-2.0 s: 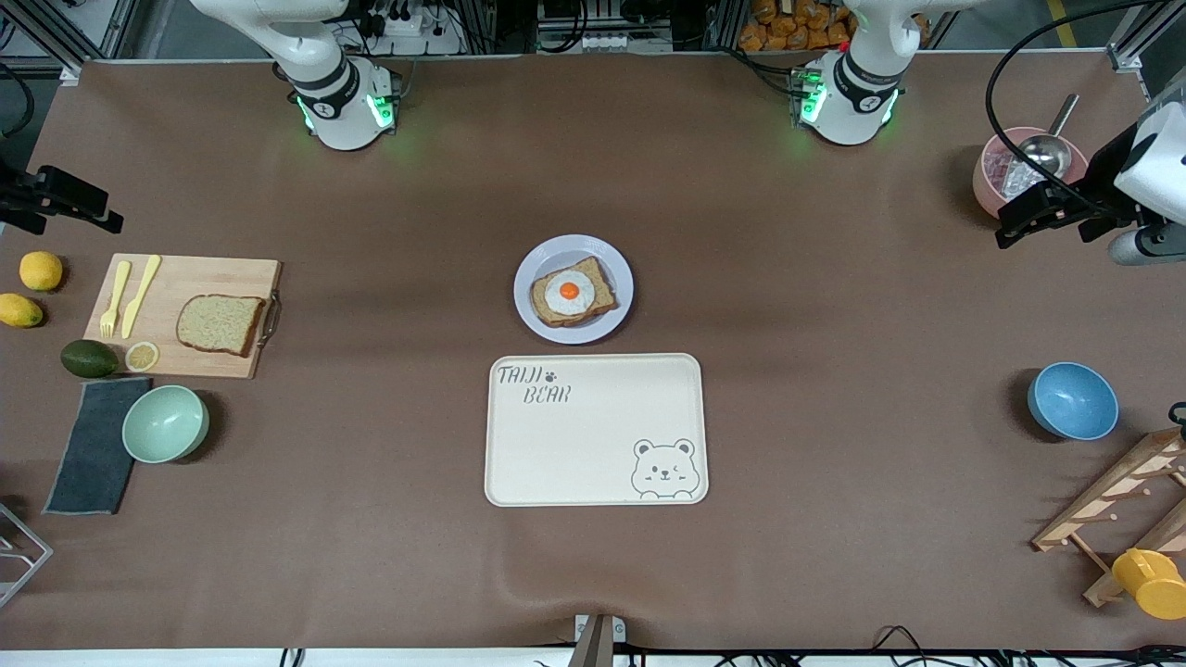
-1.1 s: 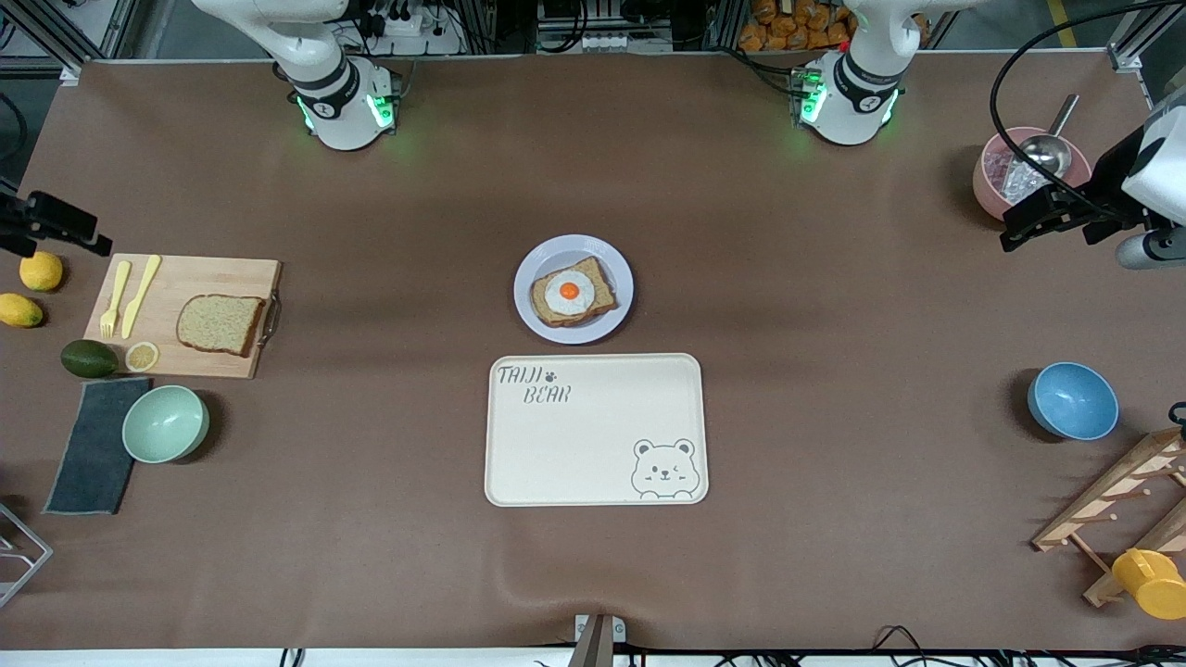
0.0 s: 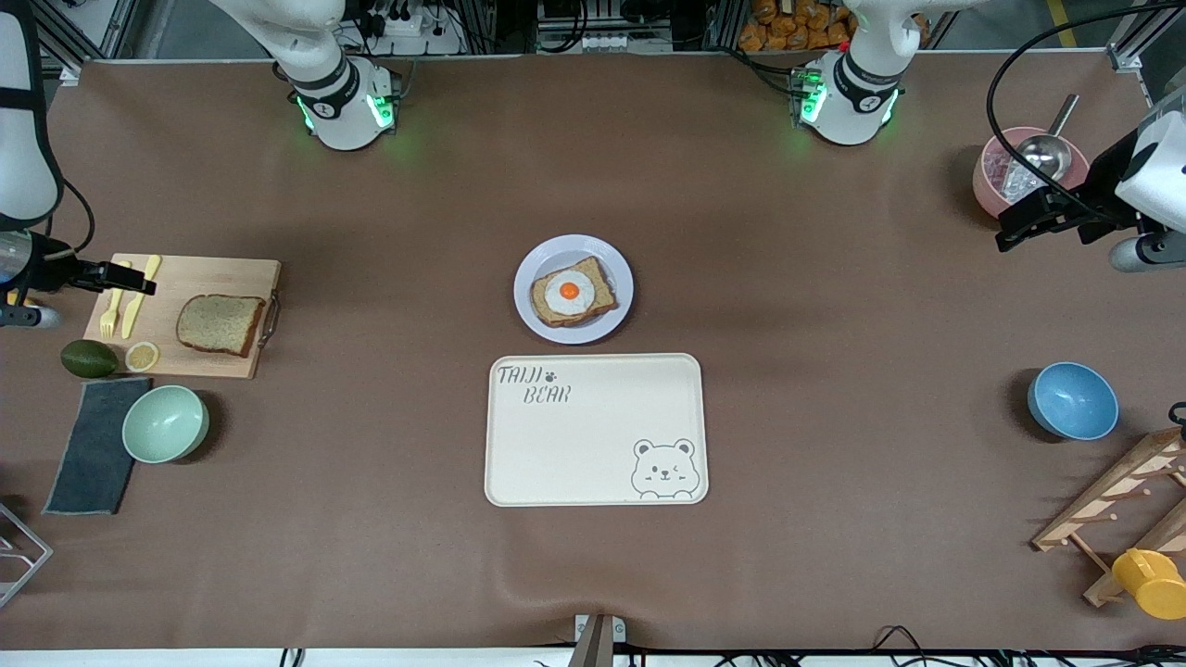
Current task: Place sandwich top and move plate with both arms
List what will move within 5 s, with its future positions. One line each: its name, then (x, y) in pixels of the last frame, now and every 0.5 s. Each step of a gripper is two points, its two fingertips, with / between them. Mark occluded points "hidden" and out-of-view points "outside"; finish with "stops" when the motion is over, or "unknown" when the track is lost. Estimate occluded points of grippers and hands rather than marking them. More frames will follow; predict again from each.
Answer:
plain bread slice: (220, 324) (220, 324) (220, 324) (220, 324) (220, 324) (219, 323) (216, 321) (218, 322) (212, 326) (196, 328) (193, 327)
robot's right gripper: (107, 287)/(154, 289) (124, 296)/(168, 300) (150, 306)/(191, 311) (167, 309)/(207, 314) (171, 310)/(212, 315) (179, 313)/(212, 317) (188, 316)/(209, 318) (186, 318)/(194, 319) (172, 326)/(175, 326) (151, 325)/(154, 325) (124, 322)/(127, 321)

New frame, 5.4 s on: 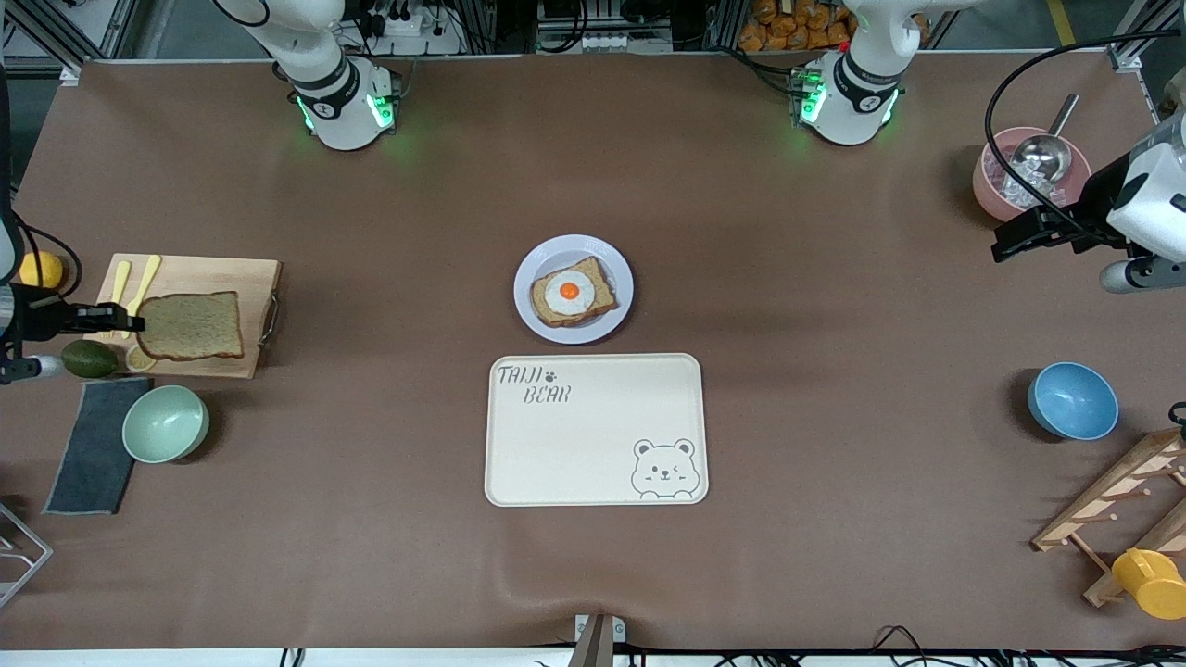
plain bread slice: (191, 326) (293, 339) (409, 319) (491, 301) (562, 284) (578, 280) stops
robot's left gripper: (997, 256)/(1070, 247) (997, 256)/(1069, 247) (996, 256)/(1067, 247) (991, 257)/(1062, 248) (987, 260)/(1057, 251) (981, 260)/(1050, 251) (979, 260)/(1049, 251) (972, 265)/(1041, 257) (974, 273)/(1043, 265) (973, 273)/(1042, 266) (955, 271)/(1021, 265)
robot's right gripper: (142, 325)/(145, 324) (240, 345)/(243, 343) (363, 332)/(366, 331) (486, 300)/(488, 298) (534, 293)/(536, 291) (546, 290)/(548, 289) (545, 286)/(547, 285) (543, 286)/(545, 285) (534, 293)/(542, 287) (517, 302)/(545, 281) (477, 318)/(505, 297)

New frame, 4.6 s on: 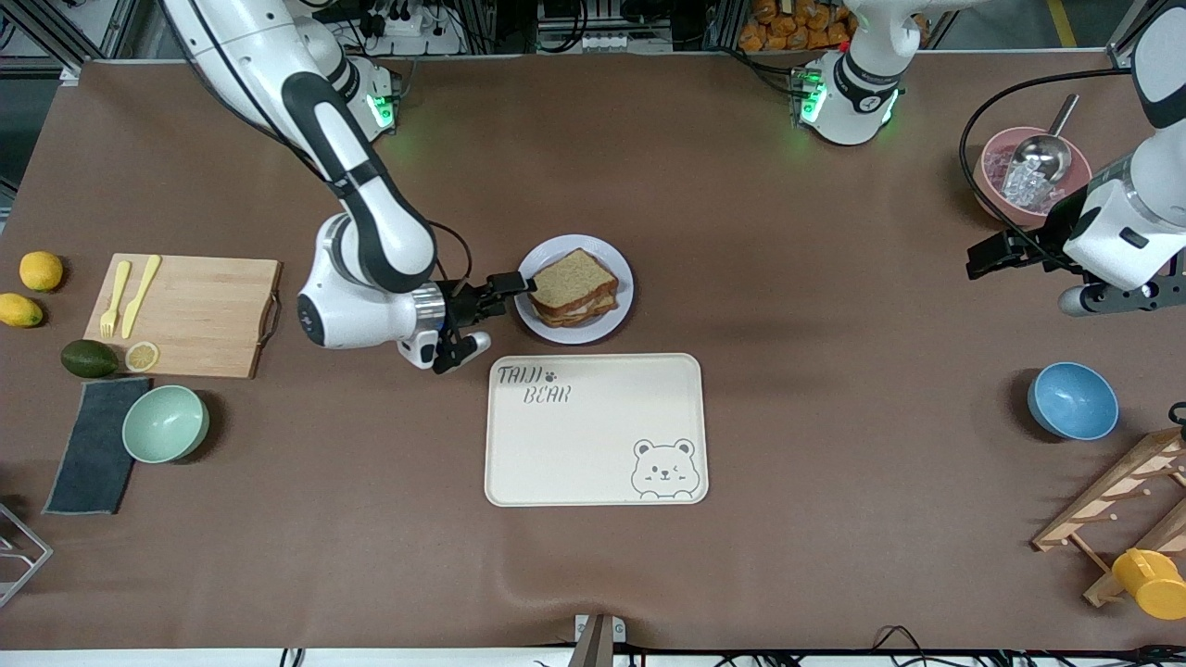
robot's left gripper: (972, 273)/(1041, 266) (940, 272)/(1003, 266) (864, 292)/(920, 286) (762, 294)/(806, 287) (700, 287)/(734, 275) (676, 280)/(708, 267) (669, 280)/(697, 275) (663, 281)/(688, 280) (648, 272)/(669, 278) (644, 265)/(659, 277) (638, 270)/(650, 281)
robot's right gripper: (510, 305)/(539, 283) (460, 322)/(491, 301) (375, 330)/(418, 310) (225, 308)/(280, 295) (127, 262)/(186, 261) (62, 225)/(131, 226) (39, 220)/(111, 224) (37, 221)/(109, 224) (35, 230)/(107, 233) stops

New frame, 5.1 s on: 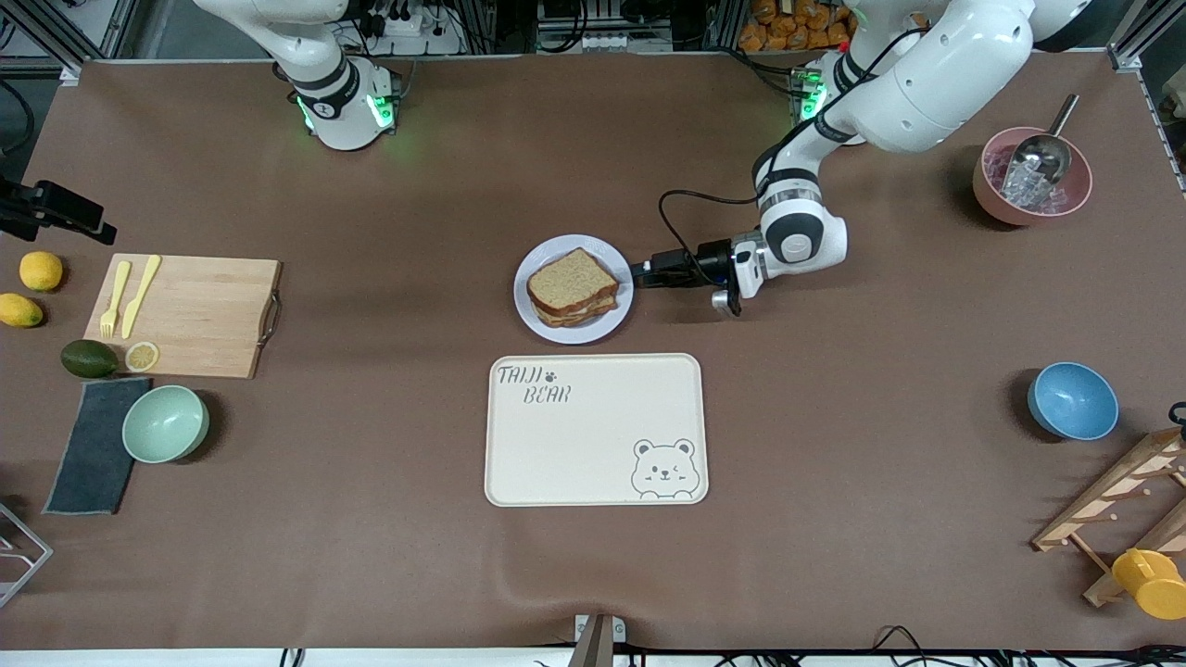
plain bread slice: (573, 282) (573, 282) (573, 282) (572, 282) (569, 282) (563, 284) (557, 284) (550, 282) (549, 289) (552, 307) (558, 338)
round white plate: (573, 289) (573, 289) (573, 289) (573, 289) (571, 290) (568, 291) (563, 290) (556, 290) (555, 296) (557, 314) (560, 345)
bread slice with fried egg: (574, 293) (574, 293) (574, 293) (574, 293) (573, 293) (569, 295) (563, 295) (556, 293) (556, 300) (559, 319) (564, 351)
robot's left gripper: (632, 272)/(643, 281) (619, 272)/(629, 279) (619, 272)/(628, 279) (619, 273)/(625, 277) (620, 275)/(621, 276) (616, 275)/(617, 276) (611, 274)/(612, 275) (606, 274)/(606, 275) (607, 280)/(607, 281) (610, 293)/(610, 294) (617, 322)/(618, 323)

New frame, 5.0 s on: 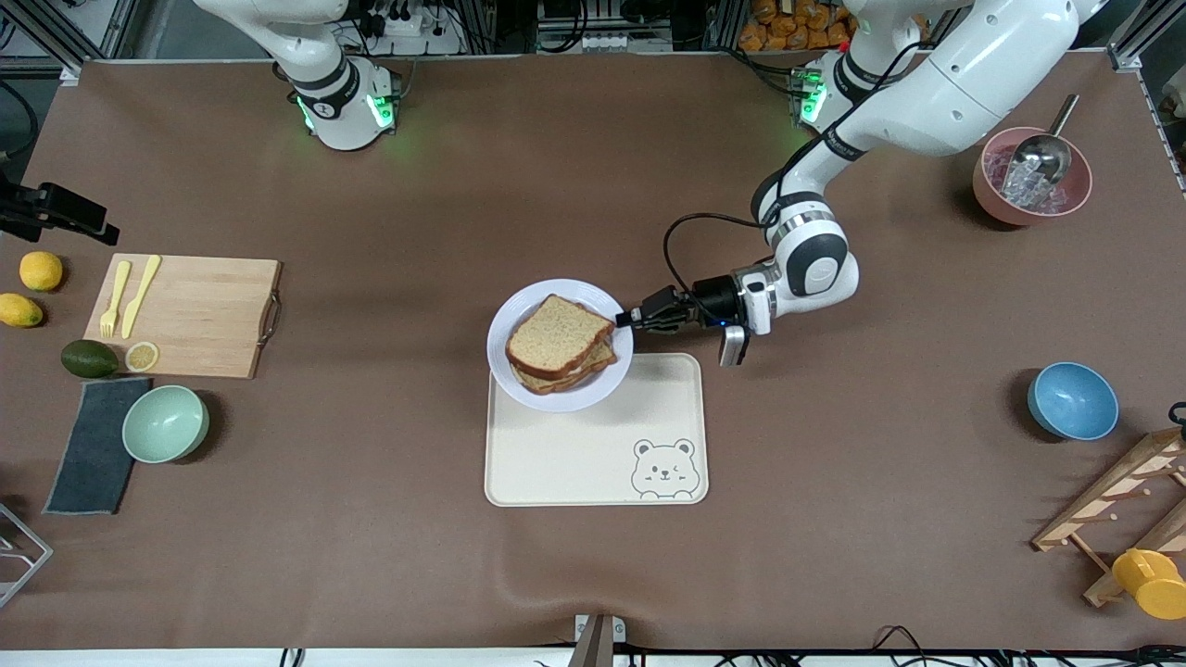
plain bread slice: (558, 337) (576, 371) (594, 404) (611, 437) stops
round white plate: (560, 345) (578, 376) (597, 407) (615, 437) stops
bread slice with fried egg: (563, 350) (582, 381) (601, 411) (619, 441) stops
robot's left gripper: (617, 322)/(618, 323) (642, 362)/(642, 363) (664, 395)/(664, 395) (664, 406)/(665, 407) (658, 402)/(658, 402) (657, 400)/(658, 400) (657, 399)/(657, 399) (660, 400)/(662, 401) (659, 398)/(662, 401) (661, 394)/(666, 396) (665, 393)/(671, 391)

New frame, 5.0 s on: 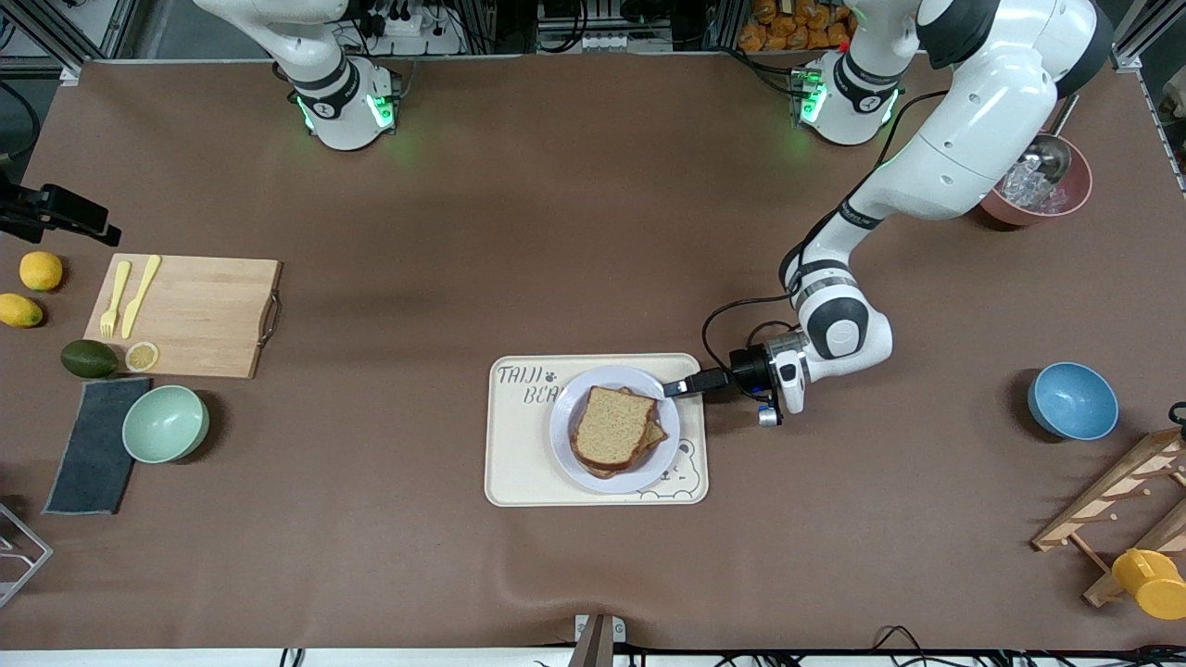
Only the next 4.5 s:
robot's left gripper: (665, 393)/(671, 391) (673, 393)/(681, 388) (684, 392)/(697, 384) (746, 391)/(769, 385) (857, 354)/(898, 351) (959, 316)/(1023, 309) (1009, 268)/(1080, 258) (1016, 246)/(1090, 236) (1003, 245)/(1080, 236) (1000, 222)/(1076, 213)
robot's right gripper: (44, 236)/(116, 238) (60, 238)/(132, 238) (80, 244)/(152, 241) (80, 244)/(152, 241) (80, 244)/(152, 241) (87, 244)/(159, 240) (75, 243)/(147, 241) stops

